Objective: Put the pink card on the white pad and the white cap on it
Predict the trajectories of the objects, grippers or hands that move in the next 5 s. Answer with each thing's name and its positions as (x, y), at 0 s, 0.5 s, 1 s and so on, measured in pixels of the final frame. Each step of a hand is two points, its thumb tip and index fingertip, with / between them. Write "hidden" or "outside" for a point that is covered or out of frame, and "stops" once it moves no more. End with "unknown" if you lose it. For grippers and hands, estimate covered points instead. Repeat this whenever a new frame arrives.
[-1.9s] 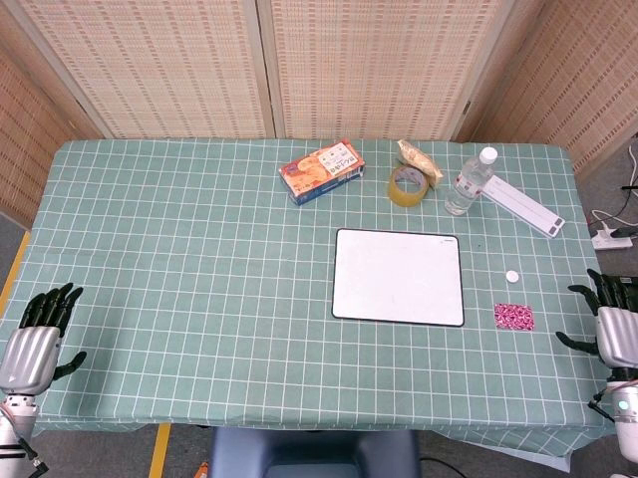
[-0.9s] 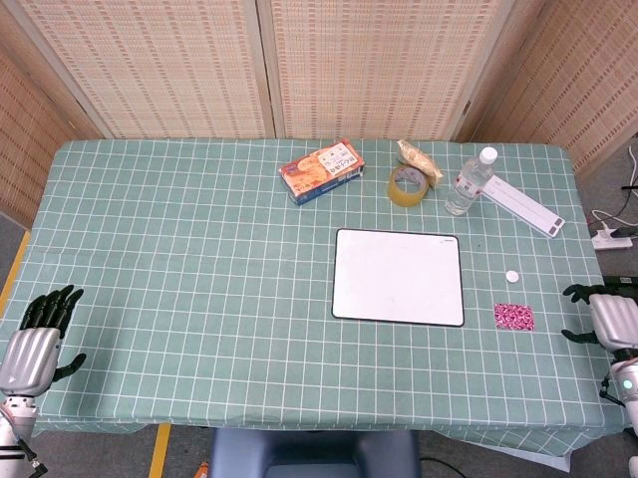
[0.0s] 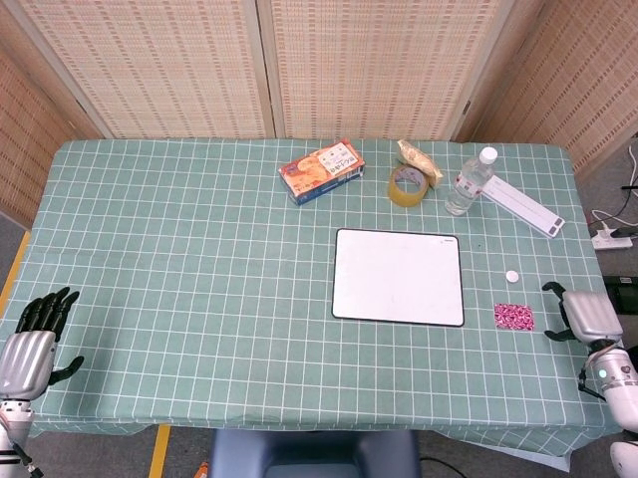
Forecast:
pink patterned card: (514, 317) (514, 317) (514, 317) (514, 317) (514, 317) (514, 317) (514, 317) (514, 316) (505, 300) (448, 269) (413, 268)
left robot hand: (82, 357)/(79, 293) (77, 361)/(73, 296) (75, 361)/(68, 296) (71, 363)/(65, 297) (70, 364)/(63, 299) (72, 364)/(66, 300) (72, 364)/(67, 300) (74, 365)/(69, 300) (76, 365)/(72, 300) (82, 364)/(80, 299) (85, 362)/(84, 297)
right robot hand: (545, 333)/(543, 289) (537, 332)/(534, 291) (527, 331)/(524, 294) (528, 332)/(526, 300) (528, 332)/(525, 301) (527, 332)/(524, 302) (526, 332)/(524, 303) (527, 332)/(527, 304) (519, 314)/(519, 288) (465, 281)/(461, 255) (428, 279)/(425, 255)

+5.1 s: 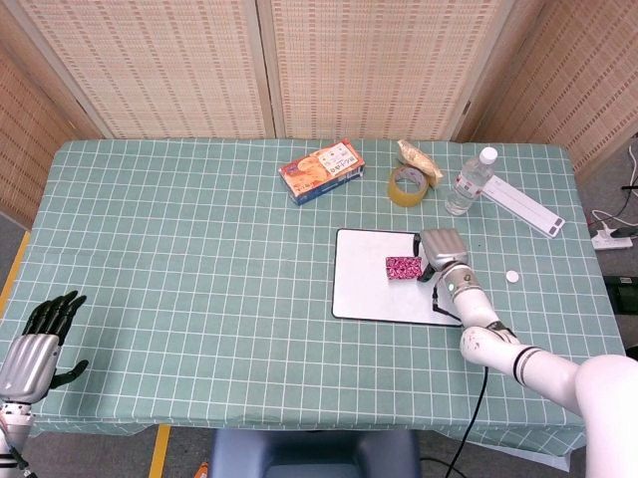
left robot hand: (86, 361)/(85, 297) (89, 362)/(88, 298) (92, 359)/(91, 295) (97, 355)/(96, 293) (101, 354)/(99, 293) stops
right robot hand: (419, 279)/(416, 255) (433, 272)/(430, 241) (516, 279)/(520, 254) (534, 284)/(541, 264) (518, 281)/(524, 262) (515, 282)/(521, 264) (513, 283)/(519, 265) (510, 284)/(516, 266) (508, 285)/(513, 269) stops

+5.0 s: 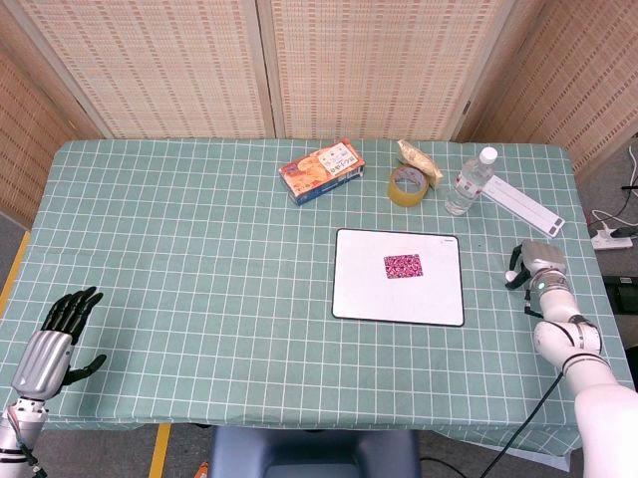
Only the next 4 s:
small white round cap: (511, 276) (510, 274) (506, 267) (451, 256) (415, 259) (407, 263) stops
left robot hand: (105, 356)/(102, 294) (107, 357)/(104, 295) (109, 358)/(108, 297) (109, 361)/(107, 298) (103, 356)/(98, 294) (102, 356)/(96, 293) (104, 357)/(99, 293) (109, 357)/(109, 295) (114, 356)/(116, 295)
right robot hand: (506, 286)/(511, 270) (505, 283)/(510, 268) (501, 275)/(507, 261) (447, 265)/(450, 249) (412, 268)/(414, 252) (406, 271)/(406, 252) (438, 277)/(438, 250) (515, 291)/(523, 259) (578, 306)/(598, 268)

